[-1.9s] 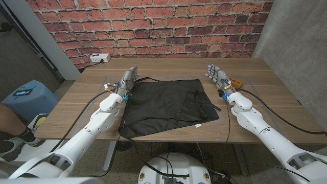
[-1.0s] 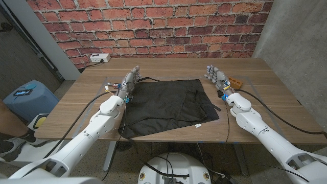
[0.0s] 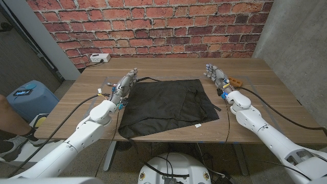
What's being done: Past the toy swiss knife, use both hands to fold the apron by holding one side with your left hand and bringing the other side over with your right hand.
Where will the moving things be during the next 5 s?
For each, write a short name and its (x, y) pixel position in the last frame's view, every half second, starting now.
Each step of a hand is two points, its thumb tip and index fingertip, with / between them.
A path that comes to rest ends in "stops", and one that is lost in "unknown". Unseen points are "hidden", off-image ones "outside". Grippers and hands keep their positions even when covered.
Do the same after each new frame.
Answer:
left robot hand: (137, 79)/(136, 68) (135, 82)/(135, 71) (134, 83)/(134, 72) (133, 84)/(133, 75) (134, 88)/(134, 80) (134, 93)/(136, 85) (134, 100)/(137, 90) (135, 107)/(138, 97) (135, 113)/(139, 108) (135, 118)/(139, 113) (135, 122)/(139, 116)

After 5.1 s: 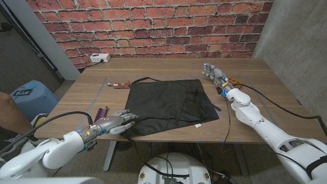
left robot hand: (134, 123)/(138, 117) (133, 124)/(136, 118) (133, 125)/(136, 119) (132, 127)/(136, 120) (133, 128)/(136, 121) (134, 128)/(137, 121) (134, 129)/(138, 122) stops
right robot hand: (202, 73)/(205, 64) (202, 71)/(203, 63) (202, 72)/(202, 64) (202, 73)/(201, 65) (202, 74)/(199, 67) (201, 75)/(198, 69) (199, 75)/(195, 71) (197, 74)/(192, 73) (195, 74)/(191, 75) (195, 76)/(192, 77) (195, 78)/(194, 79)

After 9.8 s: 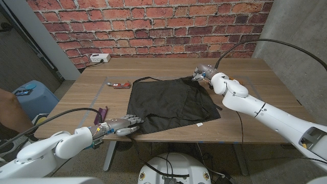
right robot hand: (192, 79)/(193, 77) (190, 79)/(192, 77) (188, 77)/(190, 75) (186, 76)/(187, 72) (184, 74)/(185, 71) (182, 74)/(183, 70) (179, 74)/(181, 71) (176, 75)/(178, 71) (172, 75)/(173, 71) (167, 75)/(168, 71) (162, 76)/(163, 72)

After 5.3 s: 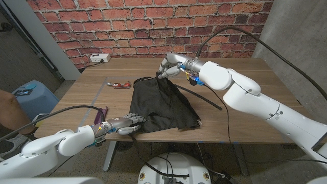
right robot hand: (159, 77)/(159, 73) (155, 80)/(155, 76) (152, 84)/(152, 80) (148, 90)/(148, 85) (144, 92)/(144, 87) (142, 93)/(143, 88) (141, 97)/(141, 92) (140, 98)/(140, 93) (139, 99)/(138, 94) stops

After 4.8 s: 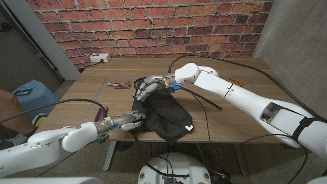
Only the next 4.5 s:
left robot hand: (141, 123)/(146, 117) (142, 121)/(145, 116) (139, 122)/(143, 117) (136, 123)/(142, 118) (135, 122)/(141, 117) (138, 118)/(143, 112) (140, 115)/(145, 109) (141, 114)/(146, 109) (143, 114)/(148, 109) (145, 115)/(149, 110)
right robot hand: (137, 99)/(137, 94) (138, 99)/(136, 95) (138, 97)/(136, 94) (139, 95)/(136, 92) (141, 91)/(138, 89) (147, 86)/(144, 83) (154, 82)/(151, 79) (159, 80)/(155, 76) (163, 76)/(160, 72) (168, 72)/(165, 67)

